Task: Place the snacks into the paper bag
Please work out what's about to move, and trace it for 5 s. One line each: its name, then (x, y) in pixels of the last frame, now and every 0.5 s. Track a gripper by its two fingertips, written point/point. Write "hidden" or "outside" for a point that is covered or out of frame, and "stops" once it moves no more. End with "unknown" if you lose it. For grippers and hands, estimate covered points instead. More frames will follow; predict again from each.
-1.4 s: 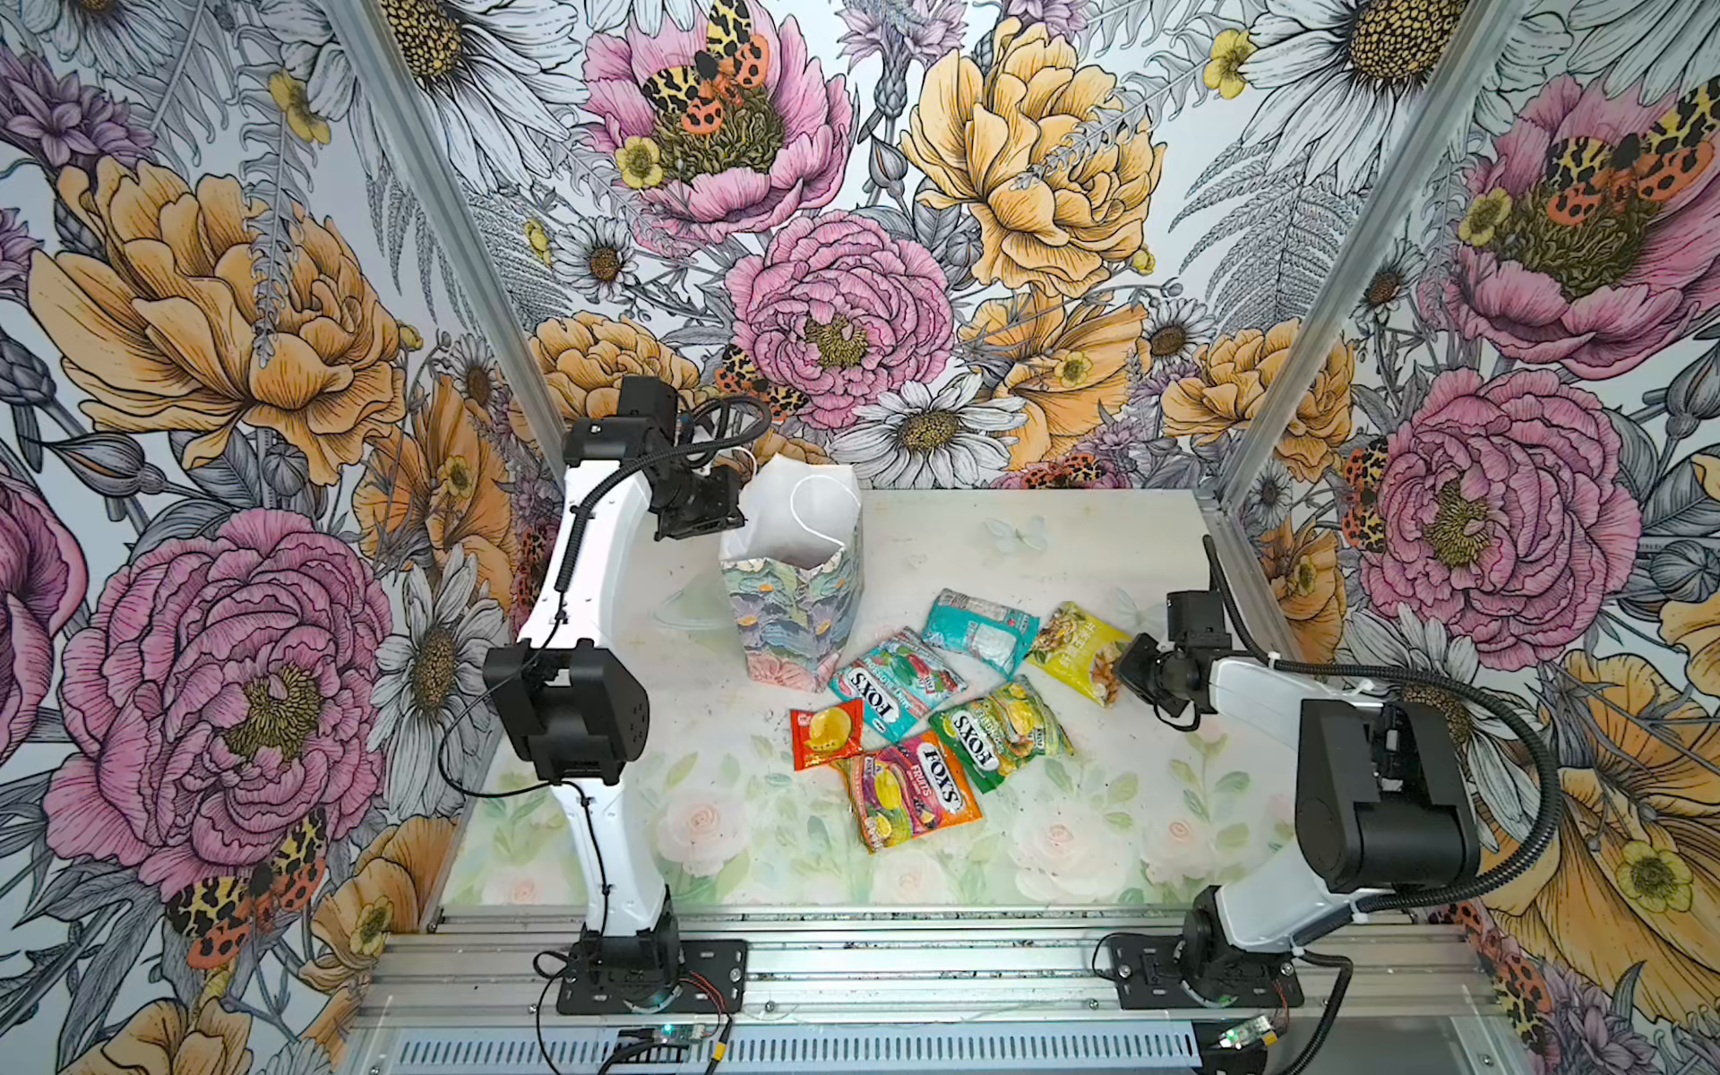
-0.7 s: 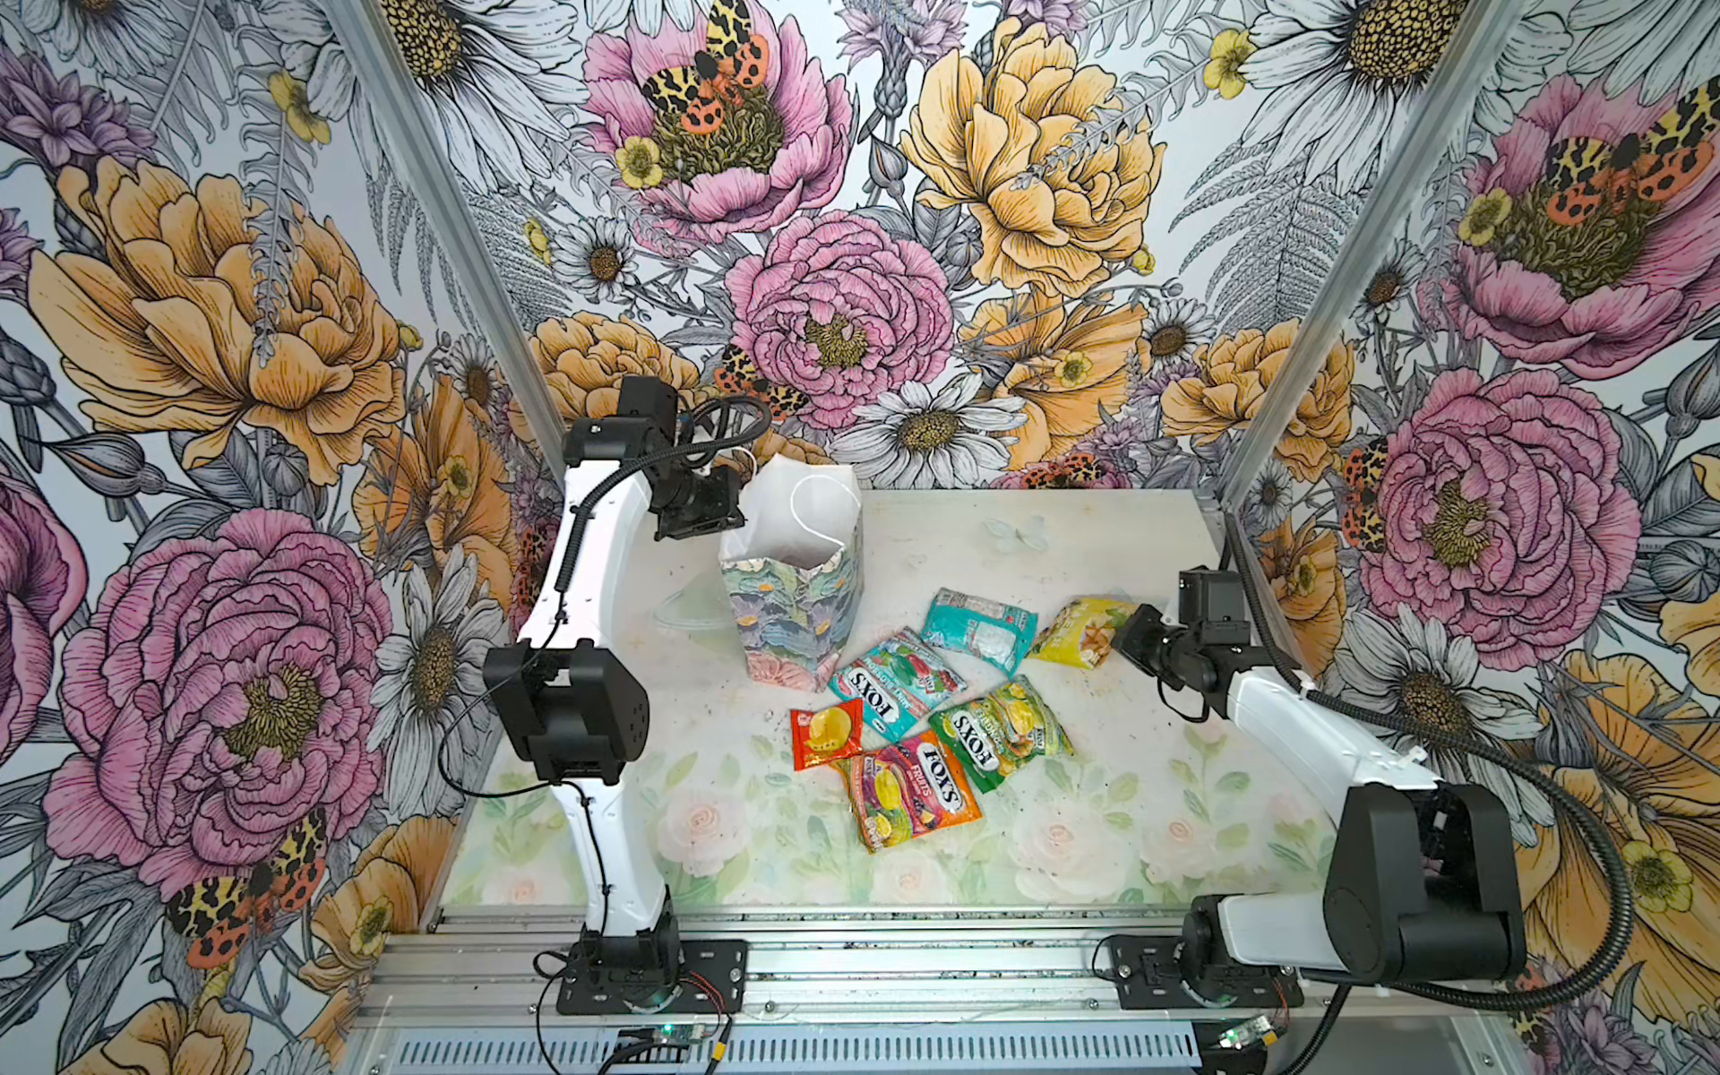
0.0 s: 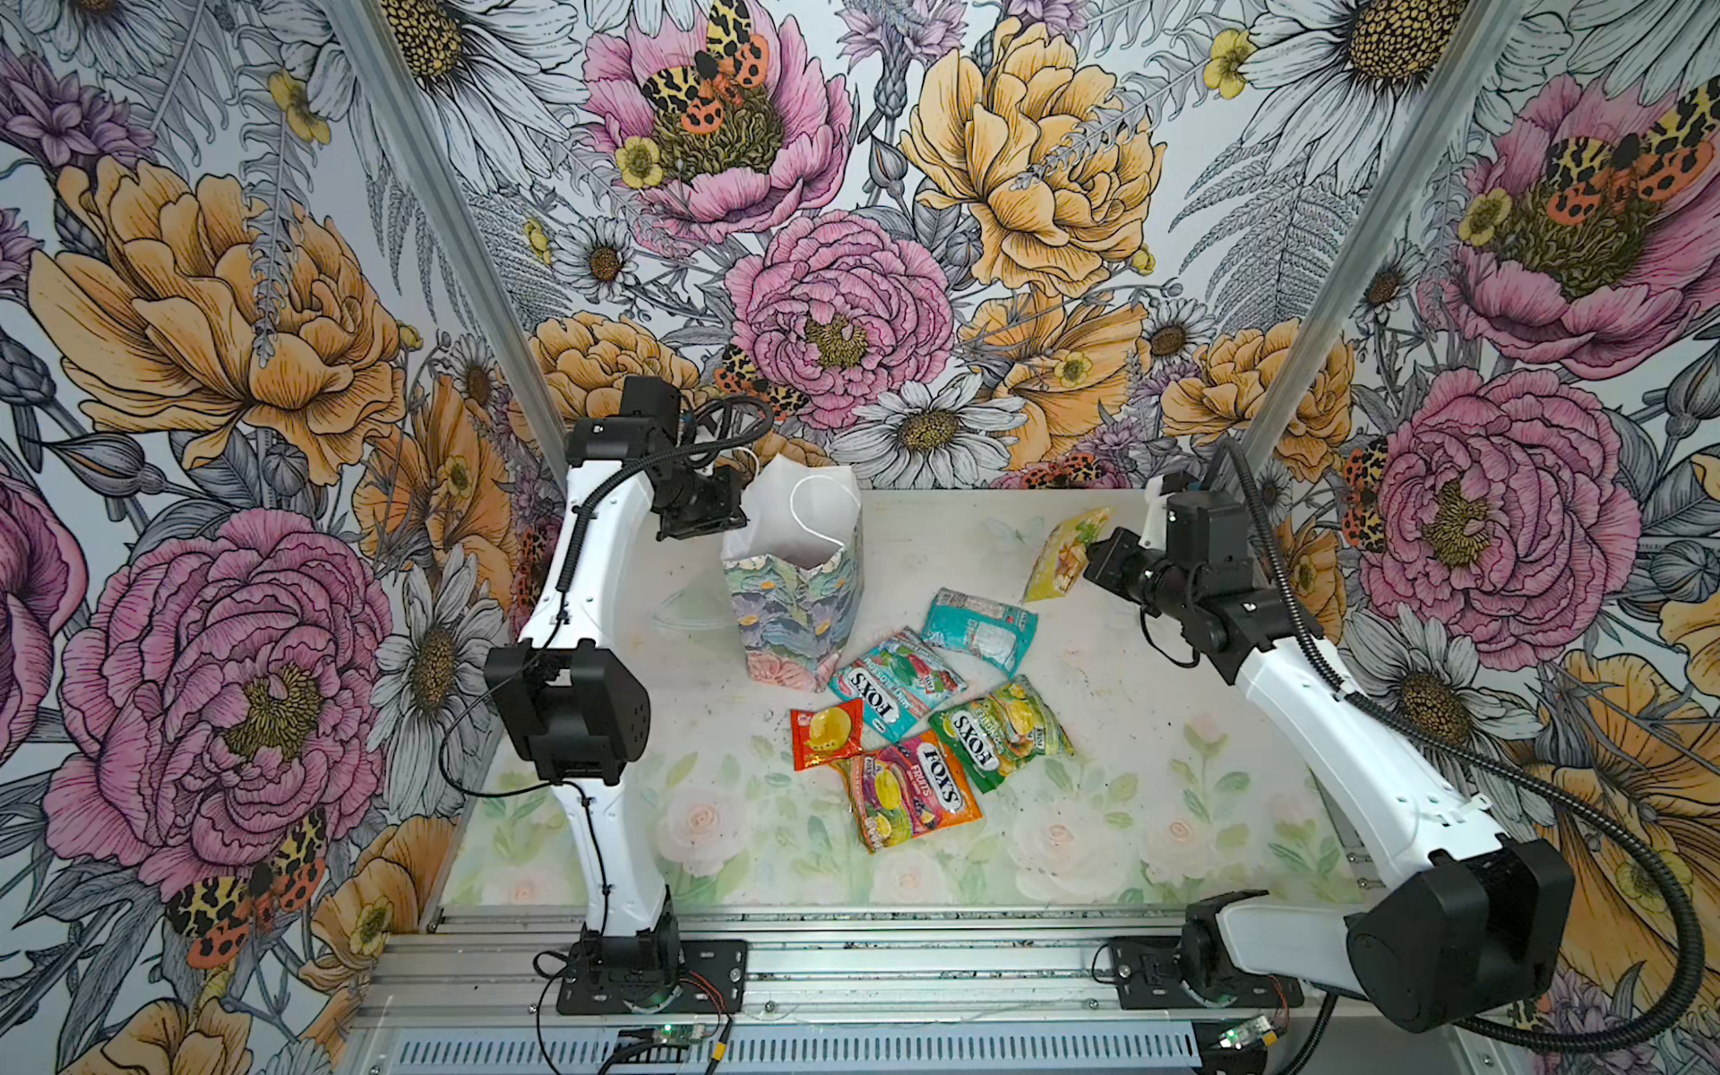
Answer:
yellow snack packet: (1070, 554) (1009, 481) (948, 409) (877, 367) (813, 394) (800, 438) (811, 451) (815, 463) (812, 473) (808, 483) (800, 504)
robot's right gripper: (1089, 550)/(1090, 550) (1019, 477)/(1020, 477) (967, 405)/(968, 405) (899, 350)/(900, 350) (844, 388)/(845, 389) (822, 445)/(823, 445) (836, 452)/(837, 452) (844, 458)/(845, 458) (833, 464)/(834, 463) (833, 475)/(834, 475) (825, 480)/(840, 478)

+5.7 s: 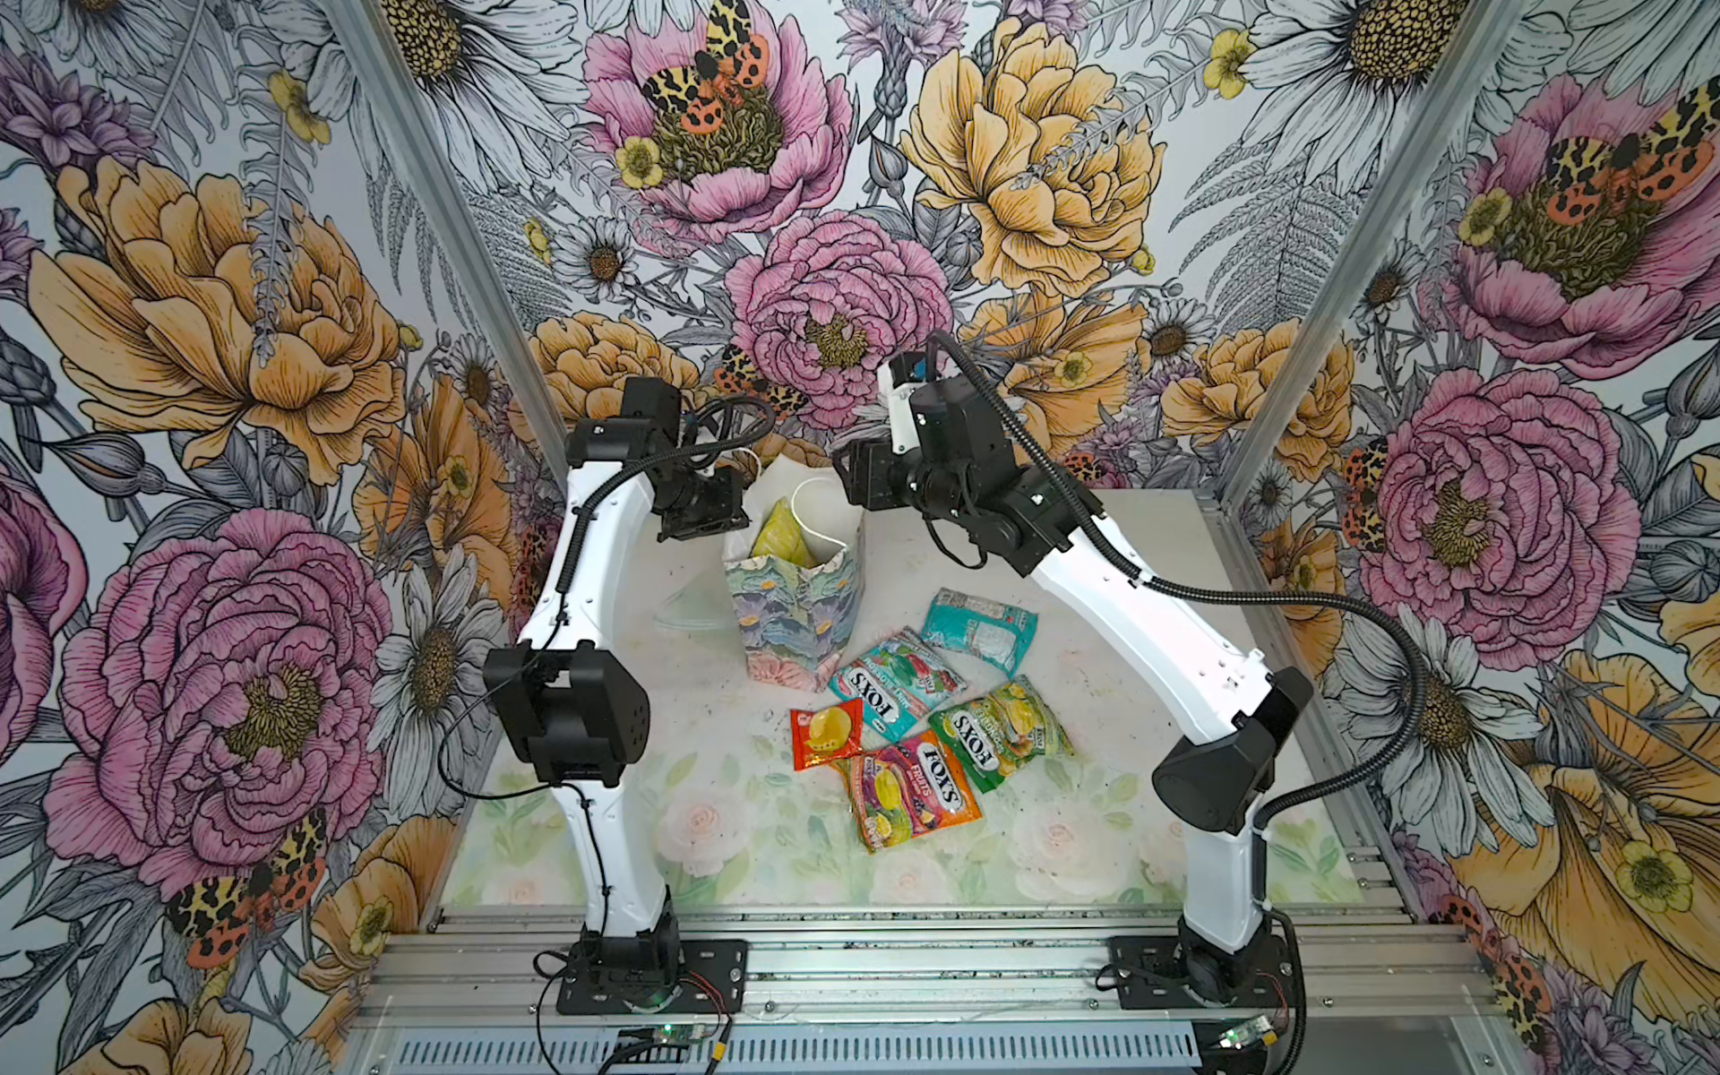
green Fox's candy packet: (1000, 731) (1000, 731) (1000, 731) (1000, 731) (999, 731) (998, 731) (995, 729) (999, 718) (995, 672) (970, 594) (943, 513)
robot's right gripper: (840, 455)/(886, 452) (947, 562)/(1015, 567) (1000, 693)/(1047, 713) (1011, 748)/(1050, 775) (1009, 749)/(1041, 775) (1007, 750)/(1034, 774) (1011, 741)/(1024, 755) (1022, 731)/(1026, 734) (1020, 676)/(1024, 678) (1002, 607)/(1006, 607) (974, 508)/(978, 508)

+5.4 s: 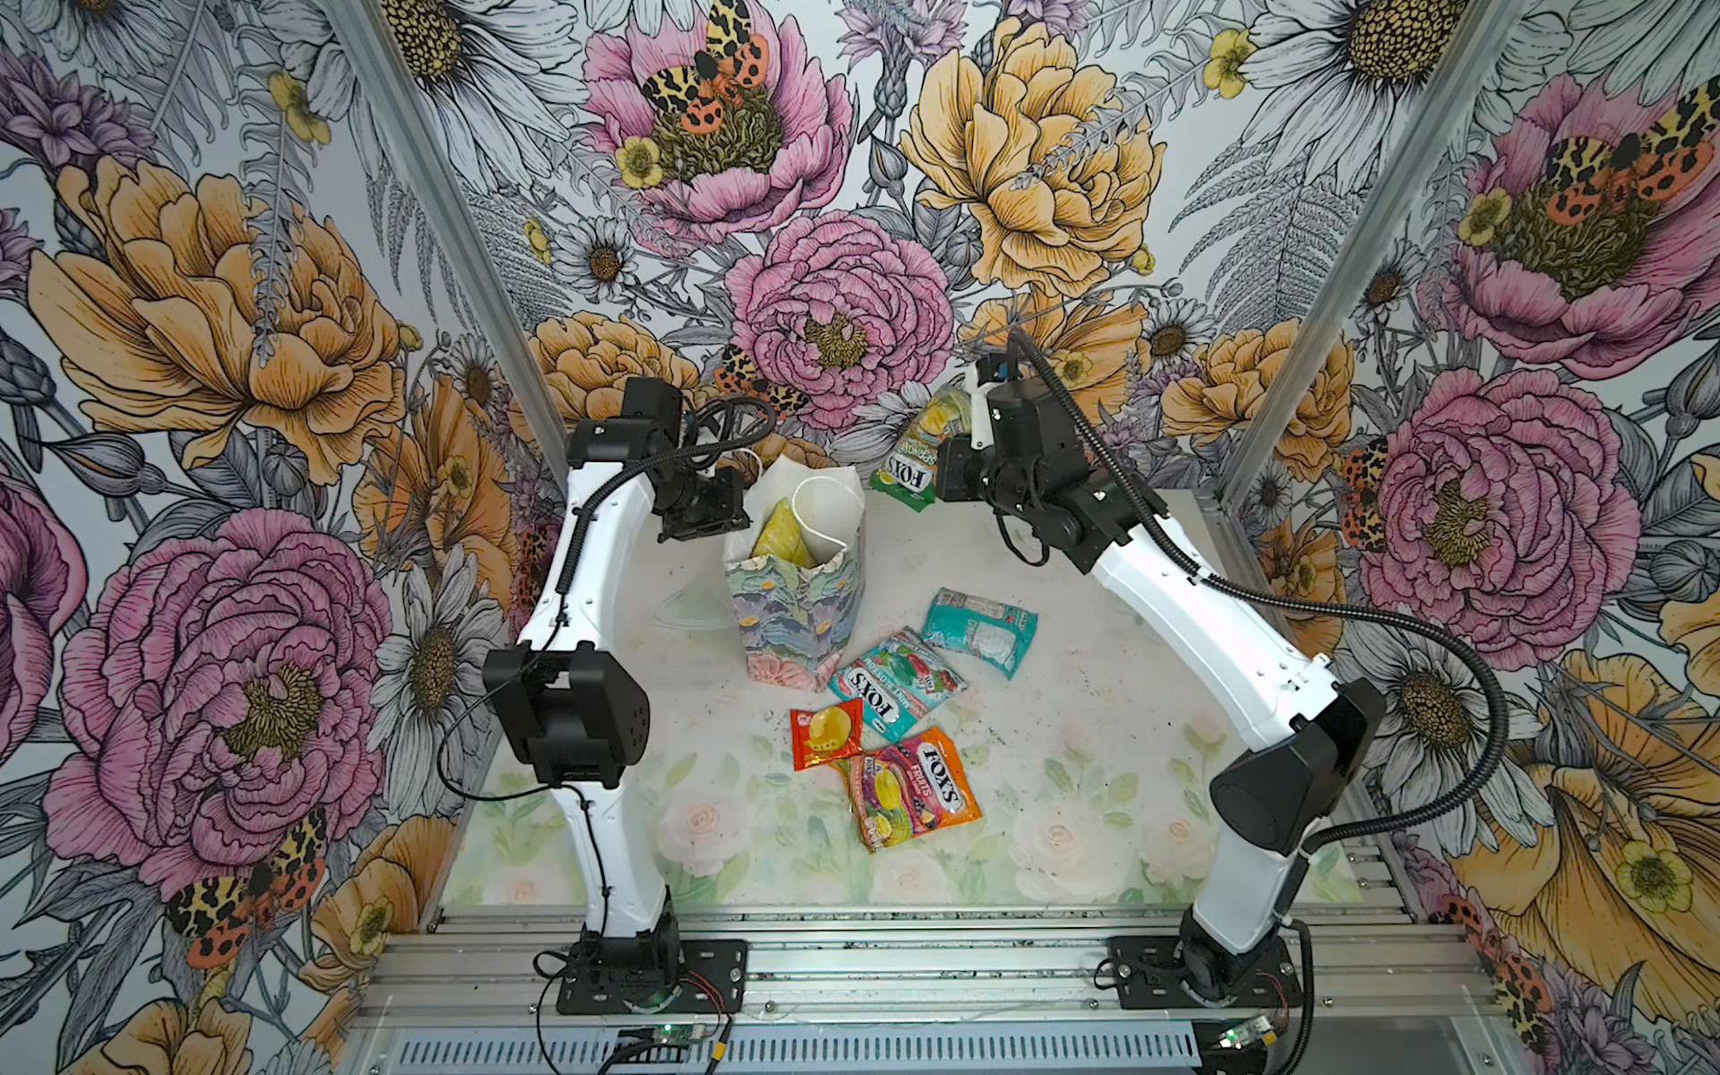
green Fox's candy packet: (922, 449) (892, 394) (846, 404) (804, 427) (793, 441) (804, 419) (790, 451) (798, 469) (807, 492) (802, 508) (806, 533)
robot's right gripper: (945, 450)/(949, 450) (913, 388)/(917, 389) (866, 401)/(870, 400) (822, 430)/(826, 430) (812, 435)/(816, 435) (823, 419)/(827, 419) (809, 448)/(814, 447) (821, 459)/(824, 458) (830, 483)/(834, 481) (822, 504)/(825, 503) (813, 516)/(817, 515)

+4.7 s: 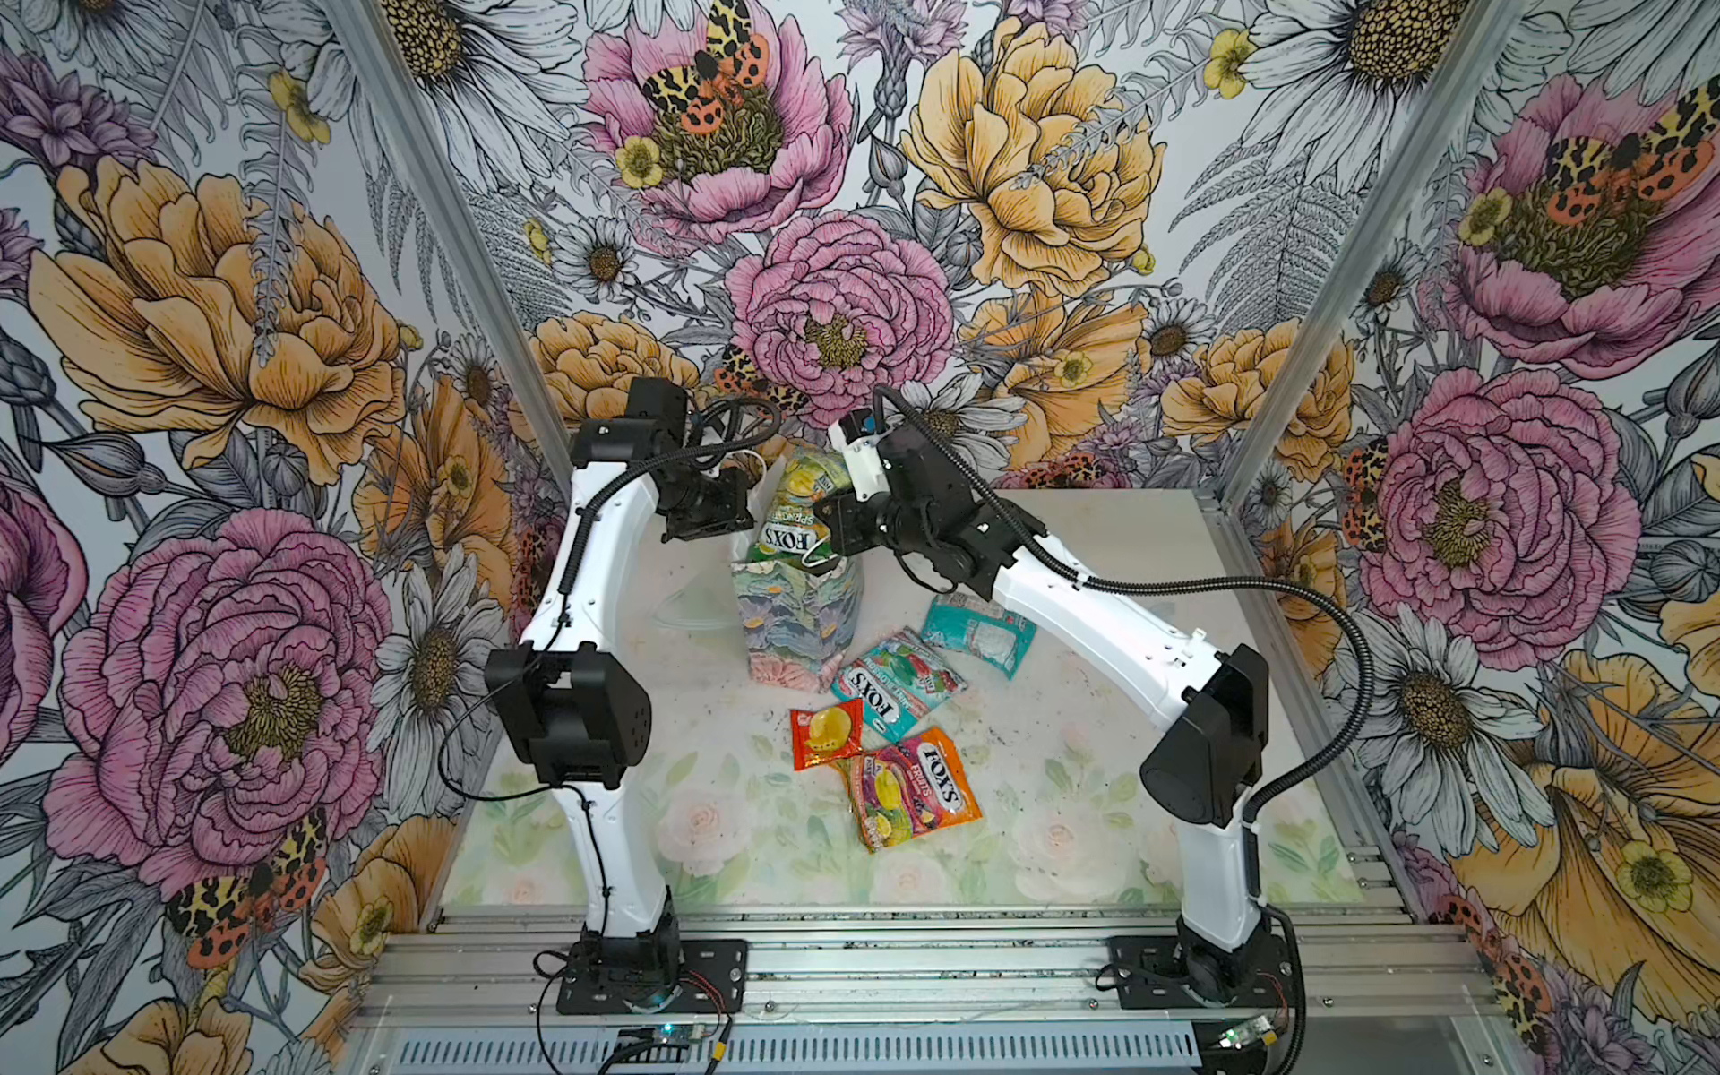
green Fox's candy packet: (798, 513) (812, 546) stops
orange Fox's candy packet: (911, 790) (911, 790) (911, 790) (911, 790) (911, 790) (911, 790) (911, 790) (909, 790) (892, 790) (879, 790) (900, 750)
robot's right gripper: (816, 508)/(820, 507) (806, 512)/(838, 505) (852, 455)/(907, 448) (937, 566)/(1003, 564) (967, 687)/(1017, 698) (955, 780)/(996, 790) (941, 794)/(981, 807) (934, 800)/(972, 812) (917, 785)/(947, 793) (928, 782)/(929, 782) (944, 729)/(945, 729)

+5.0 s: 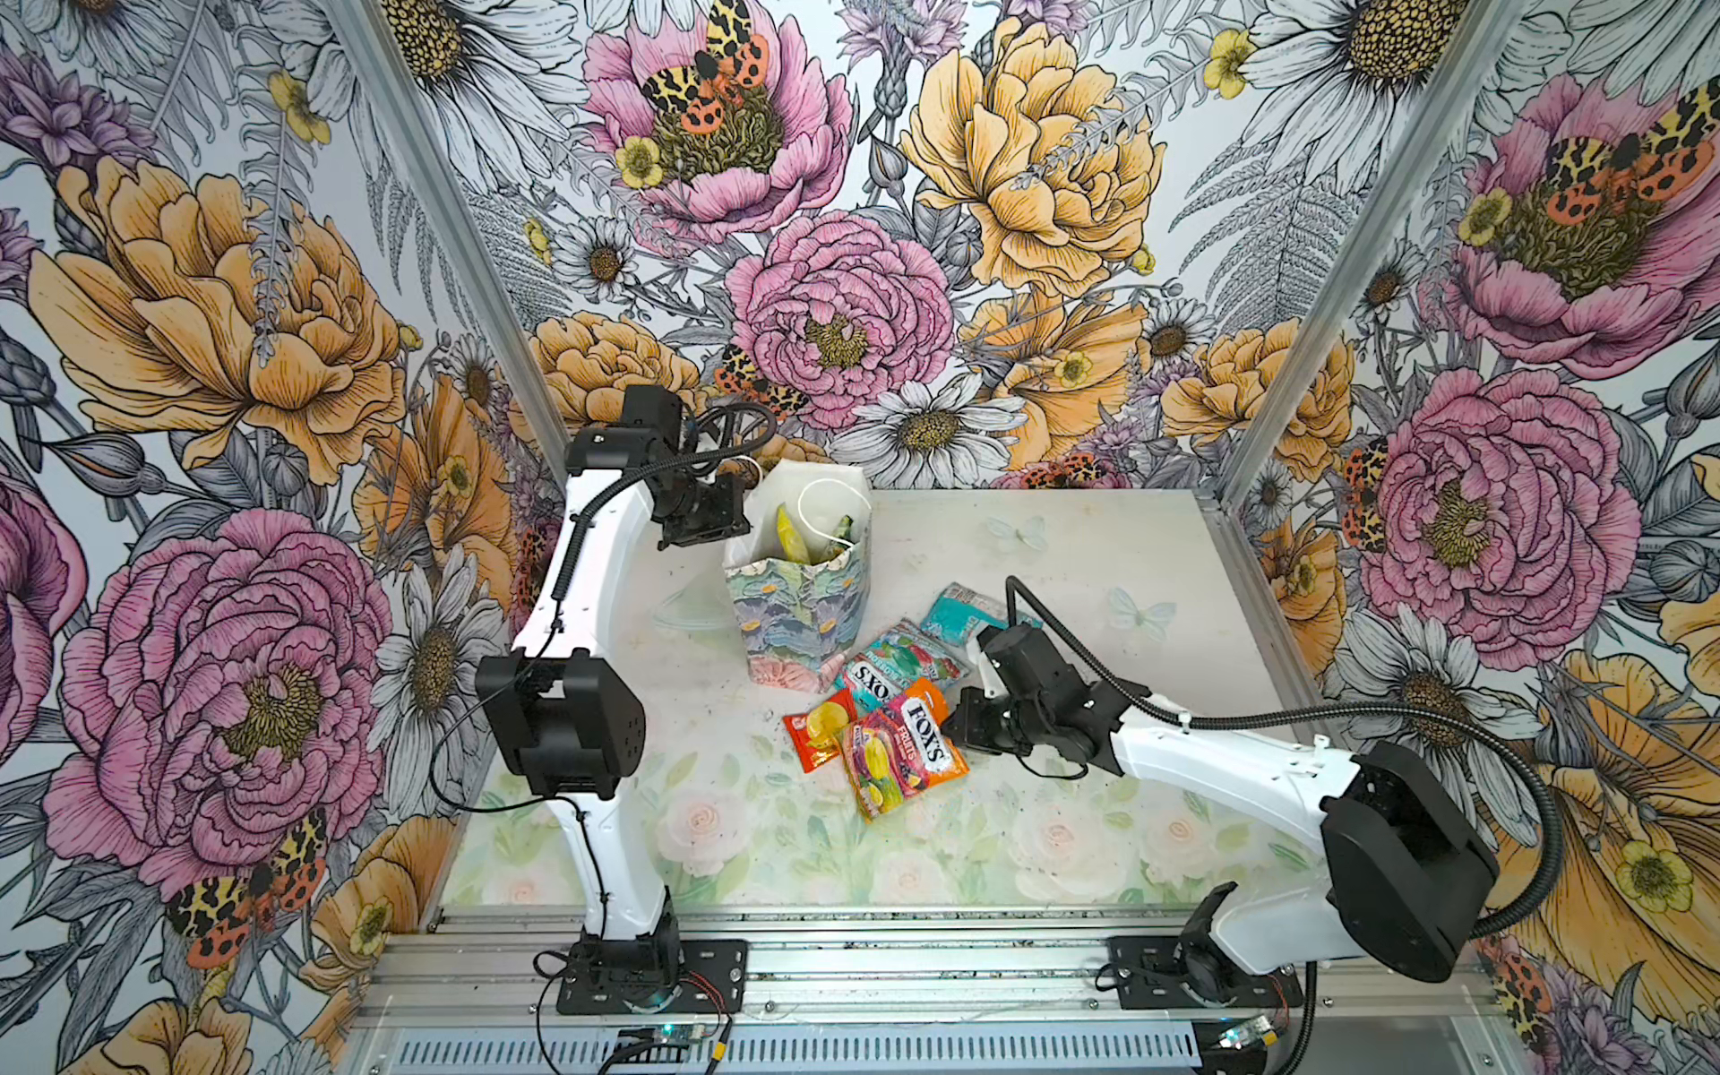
orange Fox's candy packet: (900, 750) (907, 702) (916, 712) (914, 712) (911, 712) (907, 712) (908, 712) (908, 682) (930, 629) (950, 531) (949, 457)
robot's right gripper: (944, 729)/(945, 729) (948, 672)/(950, 672) (962, 645)/(994, 653) (952, 728)/(984, 752) (934, 730)/(962, 757) (922, 722)/(946, 749) (926, 724)/(930, 730) (929, 692)/(935, 695) (941, 642)/(948, 645) (968, 535)/(976, 537) (963, 468)/(971, 469)

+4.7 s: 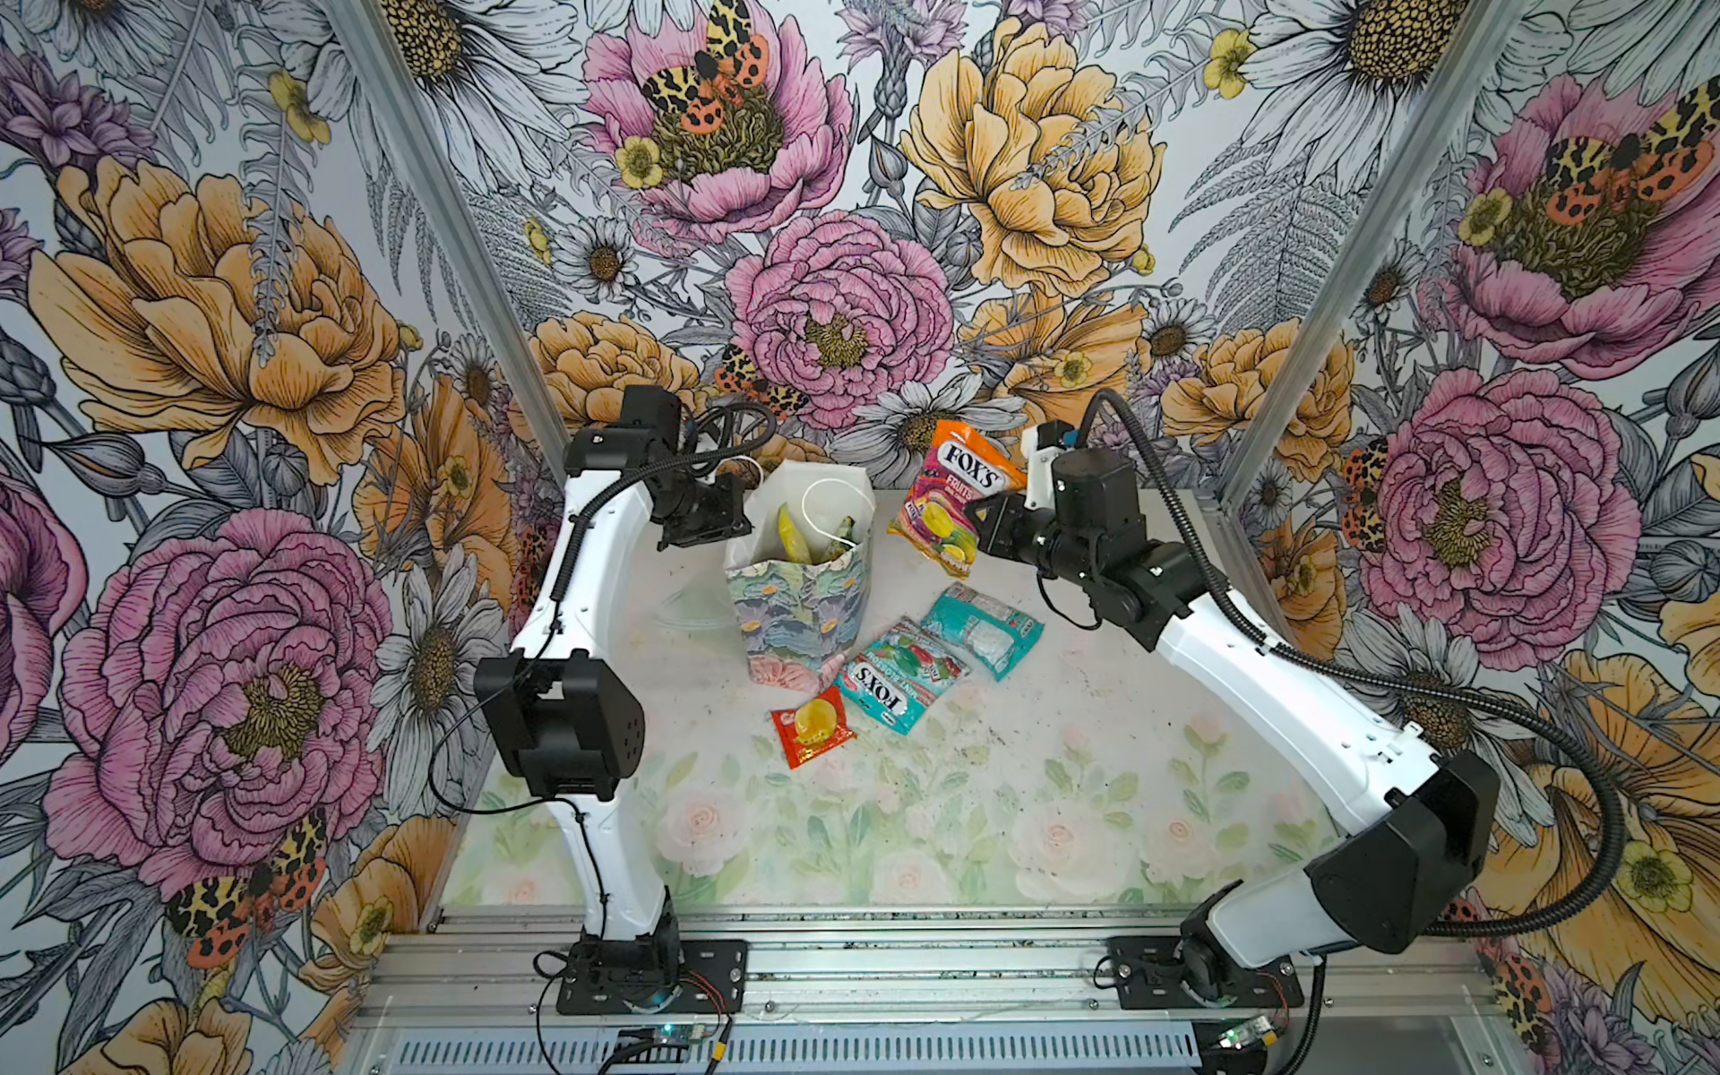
orange Fox's candy packet: (957, 494) (937, 436) (900, 376) (859, 400) (833, 443) (831, 470) (816, 499) (815, 524) (817, 556) stops
robot's right gripper: (972, 507)/(979, 509) (951, 449)/(959, 451) (916, 385)/(923, 386) (861, 395)/(867, 396) (851, 452)/(858, 452) (850, 474)/(857, 475) (831, 496)/(837, 496) (832, 522)/(838, 524) (823, 497)/(860, 506) (920, 456)/(967, 466) (998, 611)/(1051, 629)

